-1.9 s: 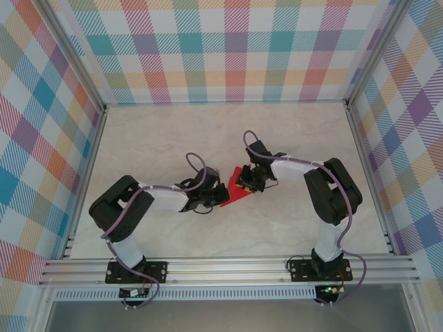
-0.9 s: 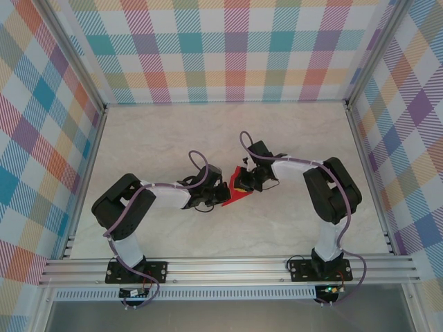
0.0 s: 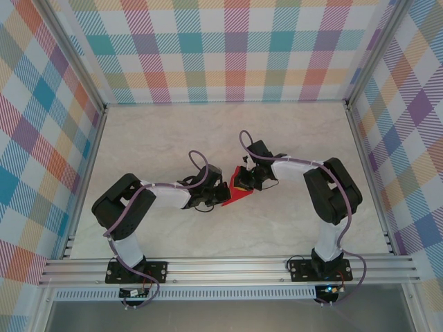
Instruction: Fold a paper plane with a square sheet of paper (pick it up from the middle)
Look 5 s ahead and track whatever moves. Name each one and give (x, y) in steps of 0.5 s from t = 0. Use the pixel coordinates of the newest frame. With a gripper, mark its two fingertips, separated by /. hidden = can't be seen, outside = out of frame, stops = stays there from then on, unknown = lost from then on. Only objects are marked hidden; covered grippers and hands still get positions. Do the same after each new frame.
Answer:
robot's left gripper: (229, 196)/(229, 196) (228, 196)/(230, 196) (230, 196)/(233, 195) (228, 200)/(231, 199) (227, 200)/(230, 199) (223, 203)/(226, 202) (223, 200)/(225, 199) (225, 201)/(226, 201) (226, 201)/(226, 201) (226, 201)/(226, 201) (229, 197)/(230, 196)

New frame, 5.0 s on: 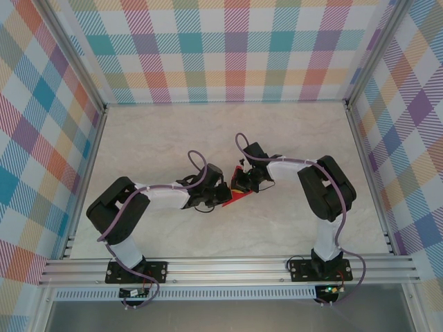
robot's right gripper: (232, 190)/(232, 190) (232, 190)/(232, 190) (231, 189)/(232, 189) (241, 177)/(241, 177) (247, 170)/(247, 170) (254, 162)/(255, 163) (234, 186)/(234, 186) (232, 190)/(232, 190) (236, 185)/(236, 185) (248, 173)/(248, 173) (258, 169)/(260, 170)

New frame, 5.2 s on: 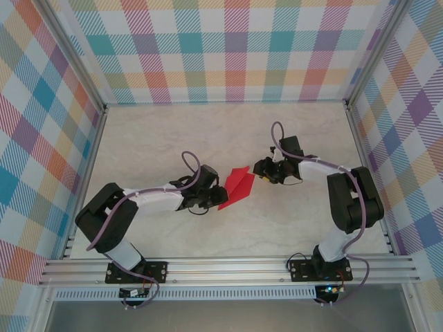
red folded paper: (236, 186) (236, 187) (236, 187) (232, 178) (227, 165) (225, 164) (217, 165) (197, 163) (180, 172) (184, 180) (192, 187)
robot's left gripper: (219, 200)/(225, 198) (214, 198)/(223, 195) (213, 196)/(222, 192) (202, 192)/(214, 182) (212, 184)/(220, 173) (217, 173)/(219, 169) (218, 171)/(218, 171) (196, 168)/(196, 168) (176, 179)/(177, 179) (185, 184)/(188, 185) (192, 184)/(208, 184)
robot's right gripper: (253, 172)/(259, 176) (237, 181)/(245, 186) (233, 183)/(236, 185) (228, 172)/(228, 172) (223, 162)/(224, 162) (223, 162)/(223, 163) (223, 162)/(226, 166) (242, 156)/(256, 162) (250, 163)/(267, 169) (254, 164)/(271, 171) (252, 167)/(269, 173)

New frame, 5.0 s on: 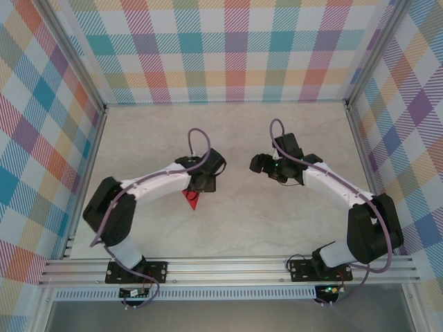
red folded paper: (192, 187) (191, 187) (191, 186) (194, 185) (200, 186) (203, 185) (205, 184) stops
robot's left gripper: (192, 184)/(208, 184) (163, 188)/(180, 179) (151, 196)/(166, 184) (162, 198)/(176, 186) (178, 196)/(187, 185) (190, 196)/(198, 188) (195, 196)/(200, 191) (195, 196)/(200, 191) (195, 196)/(200, 190) (197, 193)/(201, 189) (199, 184)/(204, 179)
robot's right gripper: (253, 167)/(269, 173) (203, 187)/(213, 186) (185, 199)/(192, 198) (192, 200)/(198, 198) (206, 201)/(211, 201) (211, 196)/(215, 197) (209, 187)/(212, 188) (212, 188)/(216, 189) stops

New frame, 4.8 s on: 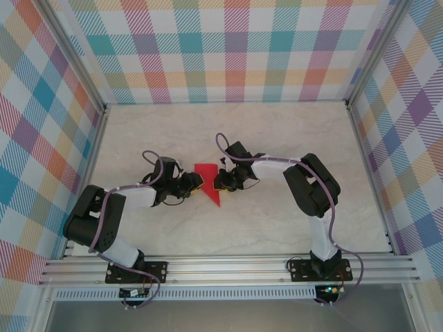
robot's right gripper: (215, 189)/(218, 190) (215, 189)/(218, 190) (216, 183)/(225, 183) (223, 190)/(236, 186) (207, 197)/(215, 189) (208, 199)/(213, 192) (207, 198)/(211, 192) (205, 194)/(211, 186) (205, 197)/(210, 190) (207, 194)/(209, 191) (215, 187)/(215, 186)

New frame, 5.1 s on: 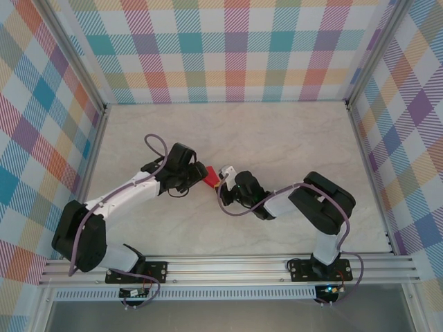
robot's left gripper: (191, 182)/(203, 174) (190, 189)/(202, 180) (198, 184)/(208, 178) (199, 185)/(209, 180) (201, 185)/(210, 180) (203, 184)/(211, 180) (206, 184)/(212, 181) (212, 182)/(215, 180) stops

